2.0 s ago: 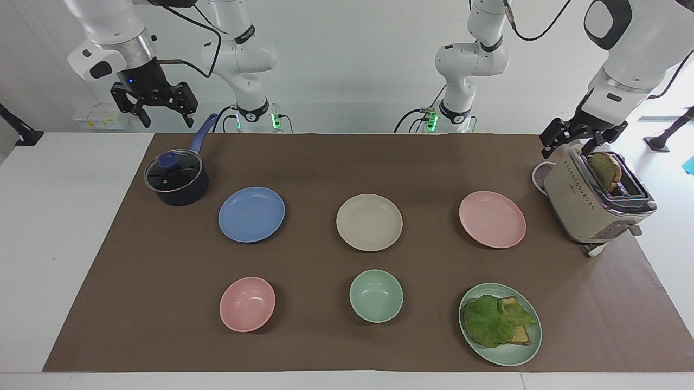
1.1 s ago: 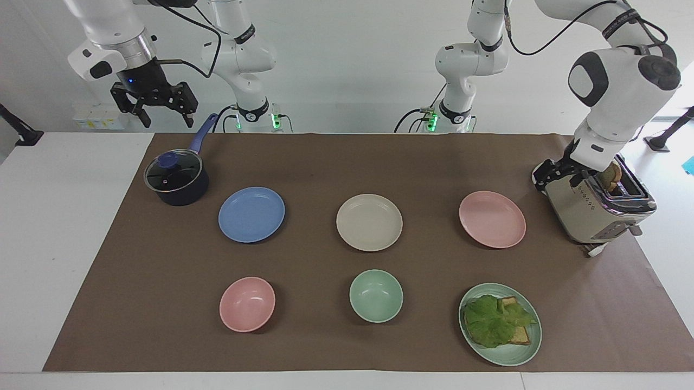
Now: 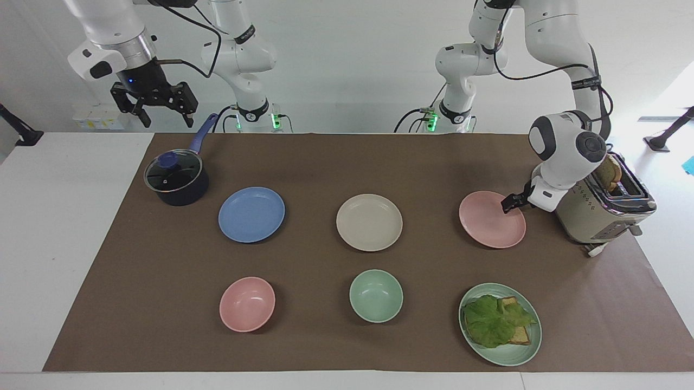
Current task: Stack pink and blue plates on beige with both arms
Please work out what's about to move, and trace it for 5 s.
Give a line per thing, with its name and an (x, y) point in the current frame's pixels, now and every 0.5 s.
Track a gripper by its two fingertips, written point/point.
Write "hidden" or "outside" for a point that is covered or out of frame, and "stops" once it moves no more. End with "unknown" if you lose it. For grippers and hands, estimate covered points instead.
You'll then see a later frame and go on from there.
pink plate: (492, 219) (492, 218) (487, 212) (457, 201) (404, 199) (377, 205) (372, 214) (370, 220) stops
right gripper: (504, 211)/(514, 210) (511, 210)/(514, 210) (513, 199)/(516, 201) (484, 191)/(487, 193) (432, 190)/(436, 192) (404, 196)/(408, 198) (399, 204)/(402, 206) (395, 208)/(403, 210) (399, 212)/(420, 209) (445, 206)/(475, 200) (503, 182)/(538, 178)

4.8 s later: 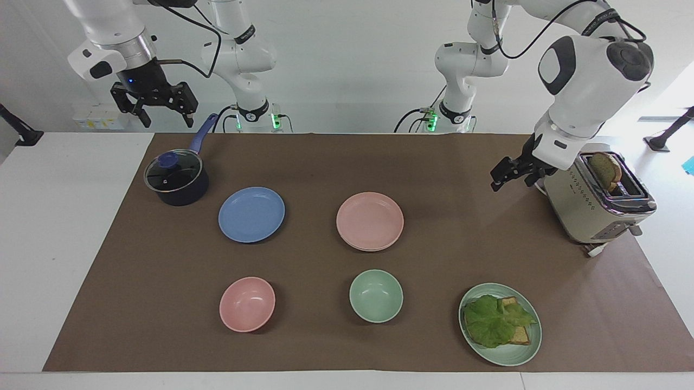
blue plate: (252, 215) (252, 215) (252, 215) (252, 215) (252, 215) (252, 215) (252, 215) (252, 215) (251, 215) (259, 204) (305, 199)
left gripper: (147, 127)/(191, 127) (147, 127)/(191, 127) (147, 127)/(191, 127) (147, 128)/(191, 128) (147, 134)/(191, 134) (167, 184)/(207, 180) (198, 211)/(231, 210) (211, 217)/(235, 214) (219, 217)/(228, 214) (225, 206)/(230, 203) (271, 199)/(275, 197)
right gripper: (494, 191)/(529, 185) (518, 167)/(555, 163) (534, 152)/(572, 150) stops

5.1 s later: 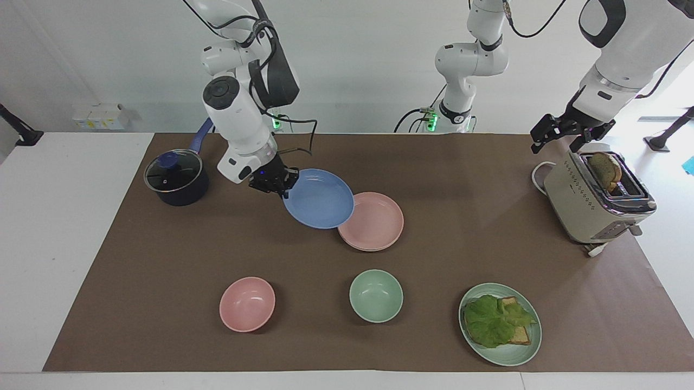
blue plate: (319, 198) (356, 204) (368, 209) (367, 211) (367, 214) stops
left gripper: (284, 198)/(288, 196) (322, 202)/(327, 200) (335, 206)/(339, 204) (335, 209)/(339, 206) (332, 210)/(342, 206) (312, 213)/(337, 209) (260, 210)/(298, 208) (209, 185)/(251, 186) (165, 183)/(208, 183) (150, 158)/(191, 160) (142, 127)/(184, 131)

